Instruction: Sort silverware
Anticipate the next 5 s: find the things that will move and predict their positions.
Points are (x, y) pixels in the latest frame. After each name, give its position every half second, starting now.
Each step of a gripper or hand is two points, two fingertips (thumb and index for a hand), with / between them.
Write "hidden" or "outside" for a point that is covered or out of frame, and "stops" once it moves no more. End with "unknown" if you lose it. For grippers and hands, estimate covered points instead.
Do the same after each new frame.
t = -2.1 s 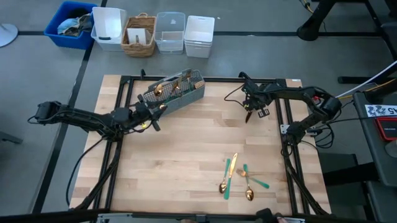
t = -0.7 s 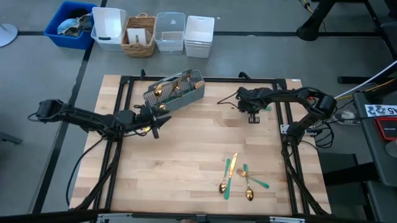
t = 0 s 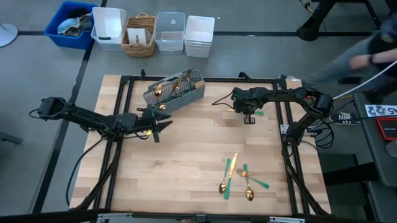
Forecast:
gold knife with green handle: (244, 111) (242, 111) (242, 111) (242, 111) (242, 111) (241, 113) (239, 115) (238, 117) (230, 125) (221, 130) (209, 123)
human hand: (351, 61)/(350, 67) (316, 61)/(316, 67) (231, 42)/(234, 49) (184, 37)/(187, 42) (135, 42)/(140, 46) (58, 45)/(56, 48) (16, 40)/(12, 44) outside outside outside outside
robot's right gripper: (246, 111)/(246, 110) (246, 113)/(247, 109) (243, 112)/(244, 109) (241, 114)/(242, 111) (242, 114)/(243, 111) (241, 116)/(241, 115) (238, 120)/(239, 119) (238, 122)/(238, 120) (233, 129)/(234, 128) (222, 132)/(222, 131) (208, 125)/(207, 124)

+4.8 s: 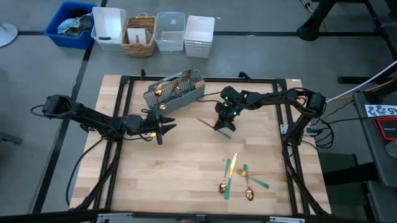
gold knife with green handle: (214, 128) (202, 115) (197, 98) (183, 87) (171, 86) (167, 88) stops
robot's left gripper: (176, 120)/(177, 125) (174, 117)/(174, 122) (174, 116)/(175, 121) (172, 113)/(173, 118) (169, 110)/(171, 116) (170, 111)/(171, 116) (170, 111)/(171, 117) (170, 111)/(171, 117) (171, 112)/(172, 118) (172, 115)/(172, 121) (179, 126)/(178, 132)
robot's right gripper: (214, 130)/(214, 129) (200, 113)/(200, 112) (197, 95)/(196, 93) (184, 81)/(184, 80) (170, 83)/(170, 81) (170, 88)/(170, 87) (171, 92)/(171, 90) (171, 93)/(171, 88) (171, 87)/(171, 81) (197, 95)/(196, 89) (219, 132)/(218, 126)

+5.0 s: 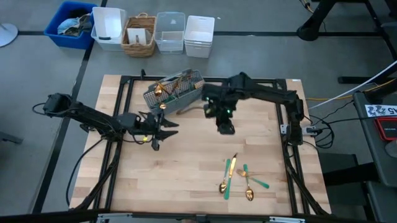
gold spoon with green handle: (225, 177) (225, 177) (225, 177) (225, 177) (225, 177) (224, 177) (223, 177) (216, 178) stops
robot's left gripper: (179, 126)/(178, 132) (206, 152)/(205, 157) (227, 165)/(229, 171) (225, 173)/(228, 177) (226, 179)/(229, 182) (229, 179)/(232, 183) (225, 181)/(228, 185) (219, 181)/(222, 185) (214, 174)/(217, 178) stops
robot's right gripper: (219, 132)/(218, 126) (244, 142)/(244, 135) (262, 162)/(262, 155) (262, 171)/(261, 165) (259, 175)/(258, 168) stops

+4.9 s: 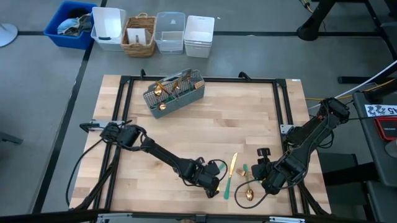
gold spoon with green handle: (214, 177) (215, 176) (212, 173) (203, 149) (165, 111) (162, 94) (160, 87) (159, 85) (159, 90) stops
robot's left gripper: (213, 174)/(216, 179) (214, 174)/(214, 177) (212, 169)/(212, 170) (202, 147)/(203, 148) (170, 109)/(170, 109) (165, 92)/(165, 92) (160, 70)/(160, 70) (161, 72)/(161, 72) (150, 78)/(150, 78) (141, 88)/(141, 88) (147, 94)/(146, 95)
robot's right gripper: (258, 176)/(256, 169) (257, 175)/(256, 169) (255, 172)/(254, 166) (253, 168)/(251, 161) (252, 166)/(250, 160) (250, 164)/(249, 158) (247, 160)/(247, 154) (247, 160)/(247, 154) (246, 158)/(246, 151) (243, 153)/(244, 146) (242, 151)/(244, 144)

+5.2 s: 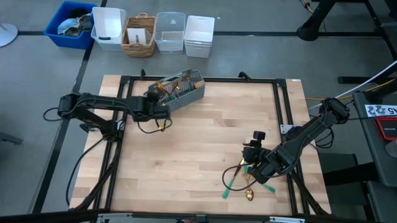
gold fork with green handle: (258, 181) (258, 181) (258, 181) (258, 181) (258, 181) (258, 181) (260, 174) (253, 140) (236, 99) (210, 90) (190, 81)
robot's left gripper: (153, 93)/(151, 95) (155, 94)/(153, 96) (156, 101)/(157, 104) (170, 122)/(171, 126) (177, 139)/(178, 143) (181, 141)/(182, 145) (180, 132)/(181, 135) (174, 121)/(176, 124) (173, 116)/(175, 118) (165, 108)/(167, 110) (163, 107)/(165, 109)
robot's right gripper: (243, 151)/(244, 145) (244, 154)/(245, 148) (247, 167)/(250, 161) (251, 180)/(253, 174) (253, 181)/(256, 175) (253, 179)/(254, 177) (255, 173)/(255, 173) (238, 133)/(238, 133) (236, 91)/(237, 90) (198, 75)/(199, 75) (188, 76)/(188, 76)

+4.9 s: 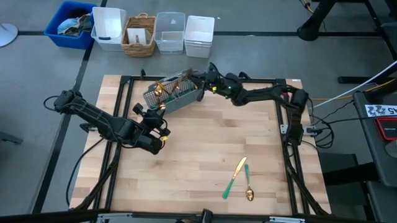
robot's left gripper: (163, 107)/(165, 109) (163, 106)/(165, 109) (163, 106)/(165, 109) (163, 107)/(165, 109) (166, 109)/(169, 111) (196, 132)/(198, 134) (213, 153)/(213, 156) stops
robot's right gripper: (188, 75)/(188, 75) (187, 81)/(187, 80) (187, 85)/(188, 83) (188, 90)/(190, 86) (200, 91)/(202, 87) (226, 114)/(227, 110) (244, 156)/(243, 151) (240, 178)/(237, 173) (236, 180)/(232, 176) (234, 178)/(232, 175) (232, 177)/(231, 175)

